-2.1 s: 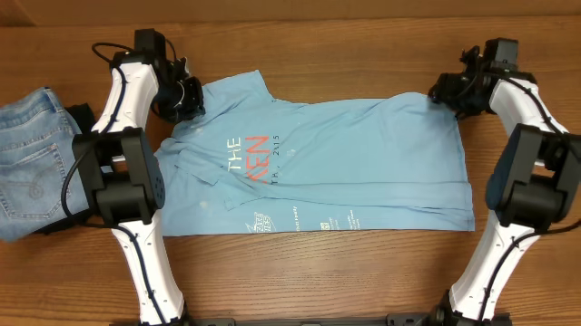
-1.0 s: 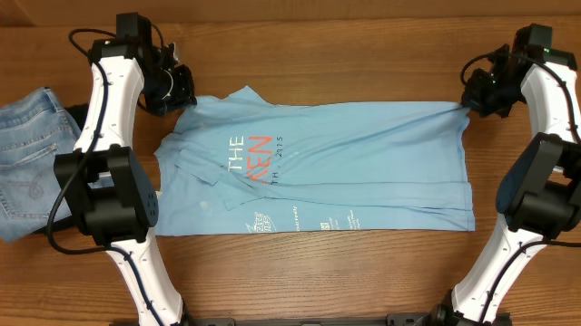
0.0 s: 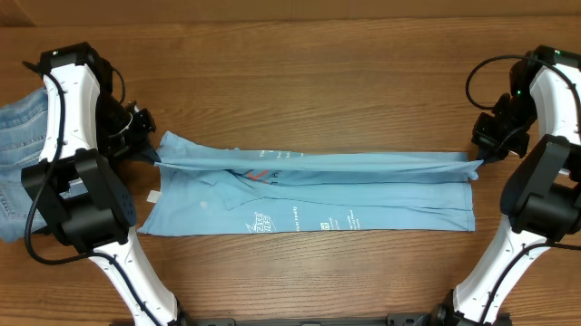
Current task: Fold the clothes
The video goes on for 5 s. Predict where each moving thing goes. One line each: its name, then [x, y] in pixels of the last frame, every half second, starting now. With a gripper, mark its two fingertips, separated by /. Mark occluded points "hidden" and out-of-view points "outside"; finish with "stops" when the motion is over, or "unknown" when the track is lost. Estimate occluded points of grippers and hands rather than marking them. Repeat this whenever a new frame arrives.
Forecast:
light blue t-shirt: [305, 191] [305, 192] [305, 194] [307, 195] [326, 191] [345, 186] [351, 184] [350, 183] [336, 184] stops
robot's left gripper: [159, 162]/[159, 162] [169, 189]/[169, 189] [170, 212]/[170, 212] [146, 220]/[167, 213] [148, 215]/[168, 208] [157, 212]/[173, 205] [175, 184]/[190, 173] stops
robot's right gripper: [478, 165]/[479, 166] [472, 174]/[478, 177] [471, 172]/[479, 175] [460, 168]/[481, 178] [438, 192]/[458, 205] [452, 184]/[454, 186] [536, 164]/[538, 165] [441, 147]/[444, 147] [374, 166]/[383, 165] [390, 161]/[401, 160] [371, 169]/[381, 168]

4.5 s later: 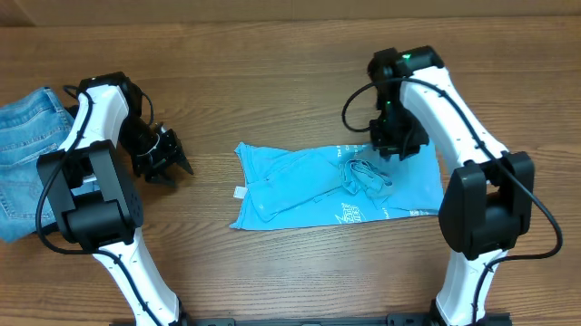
light blue t-shirt: [340, 183] [340, 183] [340, 183] [340, 183] [346, 183] [312, 180] [265, 169] [276, 170] [286, 170] stops
robot's left gripper: [176, 184]/[192, 173] [176, 186]/[193, 175] [177, 187]/[196, 175] [235, 186]/[264, 173] [267, 192]/[274, 188] [208, 178]/[209, 177] [204, 147]/[205, 147] [304, 154]/[305, 154] [309, 156]/[324, 156] [259, 130]/[269, 128] [245, 126]/[259, 123]
robot's right gripper: [390, 161]/[401, 160] [371, 169]/[381, 168] [373, 157]/[385, 157] [406, 154]/[420, 155] [408, 154]/[421, 156] [419, 154]/[433, 156] [424, 154]/[437, 157] [424, 155]/[437, 158] [424, 156]/[437, 158] [375, 157]/[384, 157] [293, 158]/[301, 157]

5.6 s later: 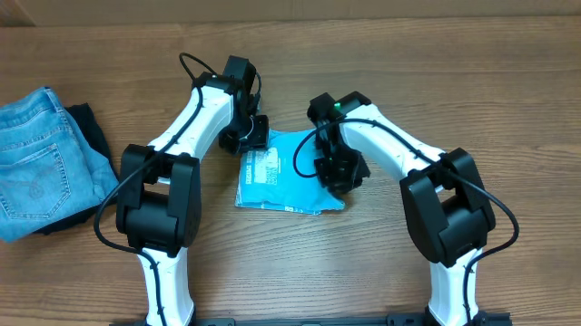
light blue t-shirt: [289, 171] [279, 180] [273, 186] [274, 187] [252, 172] [196, 135] [105, 107] [47, 115] [34, 135] [33, 149] [33, 149]
robot's left gripper: [249, 150]/[265, 149] [224, 182]/[237, 181] [207, 157]/[236, 159] [229, 155]/[259, 161] [254, 180]/[255, 180] [194, 132]/[195, 132] [87, 119]/[90, 118] [14, 128]/[17, 127] [16, 142]/[18, 141] outside outside
robot's right gripper: [334, 194]/[344, 192] [363, 181]/[373, 180] [386, 170]/[396, 169] [386, 170]/[396, 170] [386, 170]/[396, 170] [402, 163]/[412, 164] stops

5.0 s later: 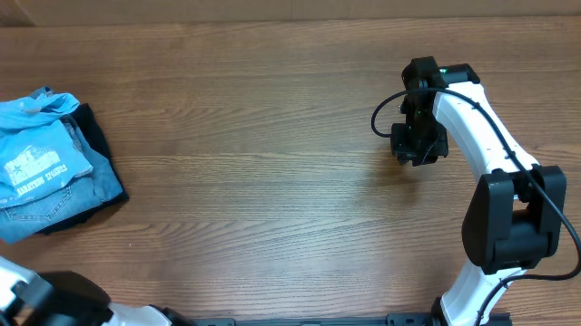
robot's left gripper: outside [44, 139]/[44, 139] outside/[22, 93] [3, 115]/[40, 84] [94, 84]/[151, 75] [85, 133]/[151, 129] [125, 237]/[182, 232] stops
robot's right gripper: [403, 164]/[414, 164] [404, 166]/[415, 166] [404, 166]/[415, 167] [399, 143]/[411, 144] [382, 66]/[426, 72] [446, 88]/[497, 100] [428, 197]/[476, 208] [431, 188]/[481, 196] [427, 187]/[479, 183] [410, 188]/[457, 182] [410, 188]/[458, 182]

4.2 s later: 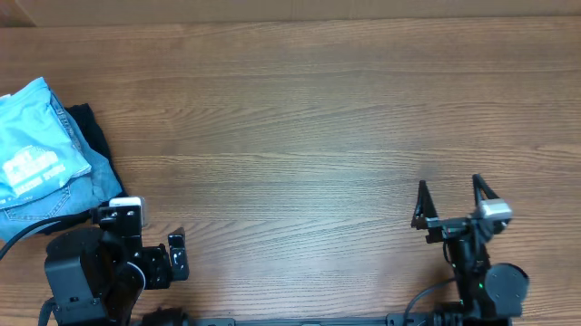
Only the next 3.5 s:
robot's left gripper: [125, 237]/[182, 232] [125, 237]/[182, 232] [125, 237]/[182, 232] [126, 221]/[183, 218] [128, 179]/[185, 180] [152, 192]/[200, 191] stops
robot's right gripper: [418, 183]/[469, 177] [410, 188]/[458, 182] stops

